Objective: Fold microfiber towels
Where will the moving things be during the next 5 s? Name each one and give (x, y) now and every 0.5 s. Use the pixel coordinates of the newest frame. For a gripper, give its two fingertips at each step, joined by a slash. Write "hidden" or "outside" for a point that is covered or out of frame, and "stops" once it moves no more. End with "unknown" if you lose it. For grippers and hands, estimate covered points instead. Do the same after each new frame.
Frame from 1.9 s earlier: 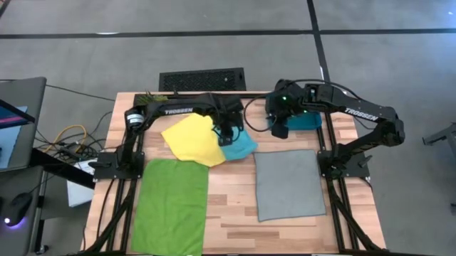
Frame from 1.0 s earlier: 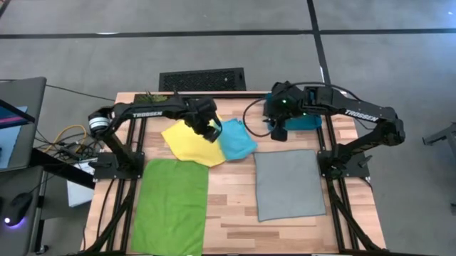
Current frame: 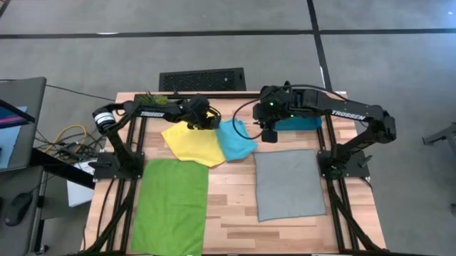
robot's right gripper: (254, 124)/(254, 117) (254, 123)/(254, 117) (254, 123)/(254, 117) (254, 123)/(254, 117) (254, 123)/(254, 117) (254, 123)/(254, 116) (247, 123)/(248, 117) (242, 125)/(245, 122) stops

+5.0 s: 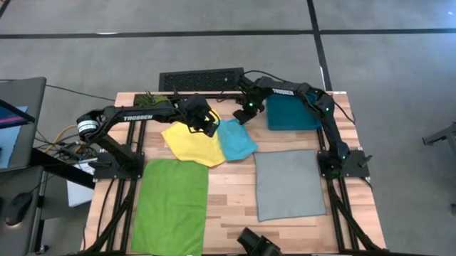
light blue towel: (235, 139) (235, 139) (234, 141) (234, 140) (233, 132) stops
robot's left gripper: (212, 127)/(215, 130) (212, 127)/(215, 130) (212, 127)/(215, 130) (212, 127)/(215, 130) (211, 128)/(215, 130) (211, 128)/(215, 130) (211, 128)/(215, 130) (211, 128)/(214, 130) (207, 130)/(210, 133) (197, 123)/(201, 125) (196, 120)/(199, 123)
robot's right gripper: (240, 125)/(243, 123) (240, 125)/(242, 123) (238, 130)/(240, 128) (237, 125)/(237, 124) (234, 114)/(234, 114) (235, 113)/(236, 112) (234, 114)/(237, 111) (240, 119)/(240, 111) (247, 143)/(244, 136) (242, 147)/(238, 140) (244, 149)/(241, 142)

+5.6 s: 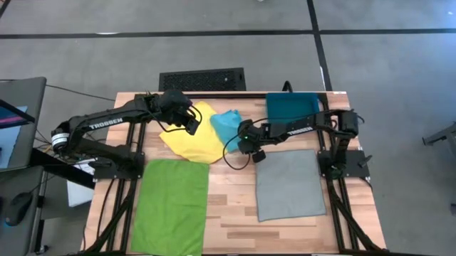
light blue towel: (232, 130) (232, 129) (231, 129) (230, 128) (230, 123) (240, 109) (270, 98) (301, 100) (309, 104) (302, 106) (295, 109)
robot's left gripper: (196, 120)/(199, 123) (196, 120)/(200, 123) (196, 120)/(200, 123) (196, 120)/(200, 123) (196, 120)/(200, 123) (196, 120)/(200, 123) (197, 119)/(201, 122) (208, 109)/(210, 114) (209, 107)/(211, 113) (209, 108)/(211, 114) (207, 110)/(209, 116)
robot's right gripper: (245, 146)/(242, 140) (245, 144)/(244, 140) (245, 142)/(245, 142) (244, 137)/(244, 137) (240, 127)/(240, 127) (251, 102)/(251, 102) (285, 82)/(285, 82) (308, 90)/(308, 90) (315, 89)/(315, 89) (309, 92)/(309, 92) (287, 100)/(287, 100)

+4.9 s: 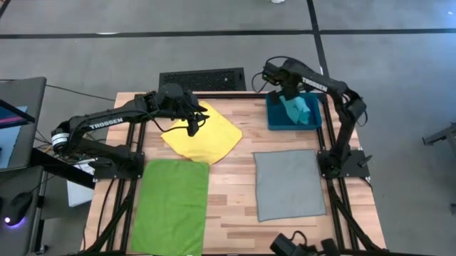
robot's left gripper: (207, 110)/(209, 116) (207, 111)/(209, 116) (207, 111)/(209, 116) (207, 111)/(209, 116) (205, 112)/(207, 118) (187, 126)/(191, 130) (183, 141)/(188, 143) stops
robot's right gripper: (292, 98)/(292, 98) (275, 108)/(275, 107) (273, 112)/(275, 111) (271, 113)/(276, 109) (269, 105)/(276, 100) (254, 111)/(257, 102) (247, 128)/(248, 121) (242, 139)/(239, 132) (242, 141)/(239, 134) (240, 133)/(238, 126) (240, 133)/(240, 132)

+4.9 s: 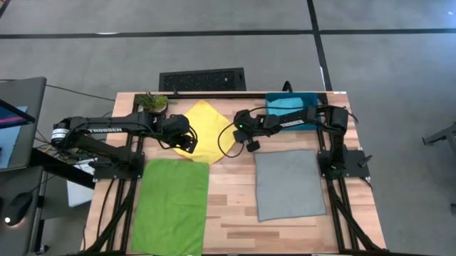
yellow towel: (203, 133) (206, 133) (209, 133) (209, 131) (209, 132) (209, 133) (209, 132) (209, 131) (209, 130) (210, 130) (214, 131)
robot's left gripper: (186, 142)/(191, 144) (194, 142)/(198, 145) (208, 151)/(210, 157) (220, 159)/(222, 164) (226, 161)/(228, 167) (225, 158)/(227, 164) (225, 156)/(226, 161) (225, 152)/(226, 157) (224, 155)/(225, 157) (225, 158)/(225, 158) (215, 164)/(215, 164)
robot's right gripper: (240, 133)/(240, 132) (244, 130)/(244, 130) (240, 117)/(240, 116) (238, 113)/(238, 113) (237, 111)/(237, 111) (237, 111)/(237, 111) (237, 111)/(237, 111) (237, 112)/(237, 111) (237, 112)/(237, 111) (240, 112)/(240, 112) (253, 120)/(253, 119)

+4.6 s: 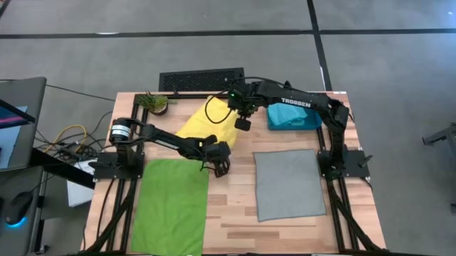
yellow towel: (210, 129) (214, 132) (213, 137) (213, 140) (212, 139) (211, 136) (210, 136) (209, 135) stops
robot's left gripper: (224, 159)/(224, 159) (215, 165)/(215, 165) (198, 163)/(198, 163) (191, 152)/(191, 152) (188, 140)/(188, 140) (187, 134)/(187, 134) (186, 133)/(186, 133) (187, 132)/(187, 132) (186, 131)/(188, 133) (185, 128)/(191, 131) (182, 135)/(187, 140)
robot's right gripper: (242, 113)/(242, 113) (253, 121)/(253, 121) (250, 131)/(250, 131) (240, 125)/(240, 125) (238, 118)/(238, 118) (240, 117)/(240, 117) (237, 118)/(237, 117) (238, 118)/(239, 116) (238, 119)/(240, 115) (237, 119)/(239, 110) (238, 138)/(235, 129)

